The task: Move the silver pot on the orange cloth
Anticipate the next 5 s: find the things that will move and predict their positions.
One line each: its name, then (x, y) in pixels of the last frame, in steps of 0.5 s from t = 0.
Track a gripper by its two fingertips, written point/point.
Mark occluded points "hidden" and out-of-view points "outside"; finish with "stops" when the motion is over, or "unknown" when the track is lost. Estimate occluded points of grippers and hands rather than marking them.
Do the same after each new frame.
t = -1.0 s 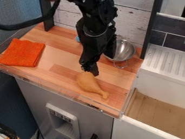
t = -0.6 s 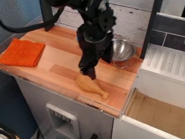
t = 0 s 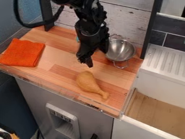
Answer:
silver pot: (120, 51) (120, 51) (120, 51) (119, 52) (119, 52) (105, 48) (71, 39) (39, 39) (16, 44) (16, 47) (14, 50)
black robot gripper: (90, 67)/(105, 53) (97, 63)/(111, 51) (101, 63)/(111, 54) (104, 63)/(111, 56) (108, 63)/(110, 59) (92, 60)/(95, 57) (60, 55)/(62, 51) (32, 55)/(33, 52) (12, 58)/(13, 55) (13, 60)/(14, 57) (21, 64)/(22, 52)

